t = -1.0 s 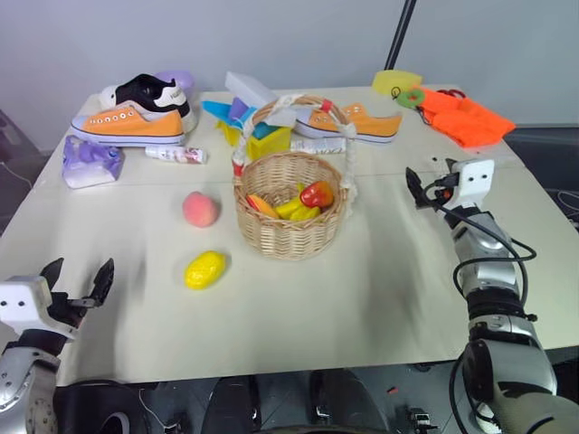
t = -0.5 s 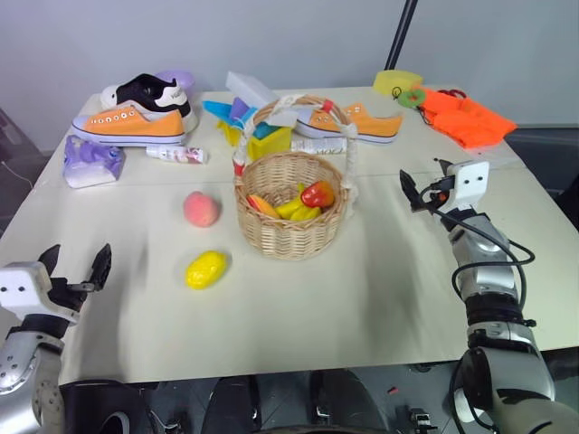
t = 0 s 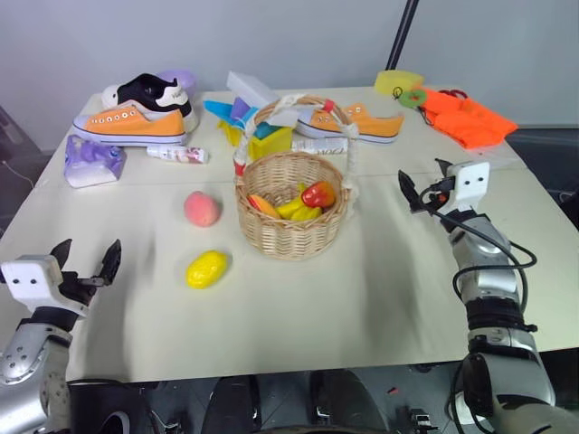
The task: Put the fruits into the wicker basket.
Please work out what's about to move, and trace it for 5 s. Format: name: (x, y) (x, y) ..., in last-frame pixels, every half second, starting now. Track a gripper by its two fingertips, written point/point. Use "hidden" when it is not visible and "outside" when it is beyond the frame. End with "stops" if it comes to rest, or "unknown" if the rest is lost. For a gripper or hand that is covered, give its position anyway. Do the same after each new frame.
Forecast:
yellow lemon: (206, 269) (206, 269) (206, 269) (207, 269) (218, 249) (259, 175) (273, 194) (267, 196) stops
left gripper: (71, 239)/(119, 239) (121, 239)/(160, 254) (179, 231)/(207, 260) (203, 244)/(227, 270) (218, 233)/(242, 251) (259, 154)/(289, 174) (267, 158)/(300, 179) (198, 176)/(231, 186) (198, 189)/(228, 198) (207, 190)/(231, 200) (208, 193)/(227, 202)
right gripper: (399, 169)/(434, 158) (386, 227)/(407, 194) (348, 273)/(355, 226) (350, 272)/(359, 226) (353, 256)/(366, 213) (356, 216)/(380, 178) (346, 218)/(370, 180) (323, 245)/(339, 199) (309, 250)/(325, 200) (308, 245)/(324, 196) (308, 242)/(324, 193)

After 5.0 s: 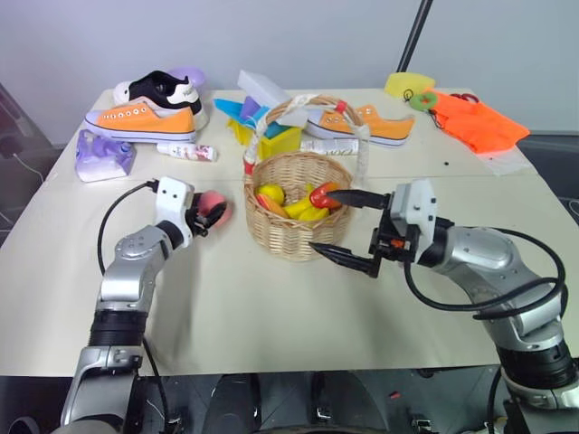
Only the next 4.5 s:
yellow lemon: (265, 196) (265, 196) (265, 196) (265, 196) (265, 196) (289, 195) (418, 182) (458, 189) (458, 196) (456, 193)
pink peach: (212, 208) (223, 201) (298, 193) (288, 184) (288, 185) (315, 185) (452, 181) (495, 195) (492, 204) (489, 203)
wicker basket: (294, 192) (294, 192) (294, 192) (294, 192) (295, 191) (324, 189) (457, 186) (493, 199) (489, 207) (489, 207)
yellow bananas: (299, 206) (299, 206) (299, 206) (299, 206) (299, 206) (327, 206) (449, 204) (484, 218) (480, 223) (479, 223)
red wax apple: (318, 194) (318, 194) (318, 194) (318, 194) (319, 194) (348, 194) (481, 201) (520, 221) (513, 230) (509, 229)
orange-red fruit: (263, 208) (263, 208) (263, 208) (263, 208) (264, 208) (293, 206) (415, 190) (451, 195) stops
left gripper: (208, 193)/(227, 202) (211, 176)/(236, 195) (280, 154)/(313, 175) (223, 192)/(252, 223) (177, 221)/(205, 252) (191, 219)/(218, 251) (257, 198)/(274, 235) (287, 198)/(297, 238) (274, 205)/(287, 240) (246, 196)/(268, 225)
right gripper: (308, 242)/(324, 193) (337, 206)/(365, 167) (337, 194)/(368, 159) (349, 173)/(389, 159) (328, 161)/(360, 148) (371, 154)/(381, 149) (513, 182)/(526, 173) (554, 198)/(563, 188) (515, 206)/(534, 191) (394, 214)/(448, 198)

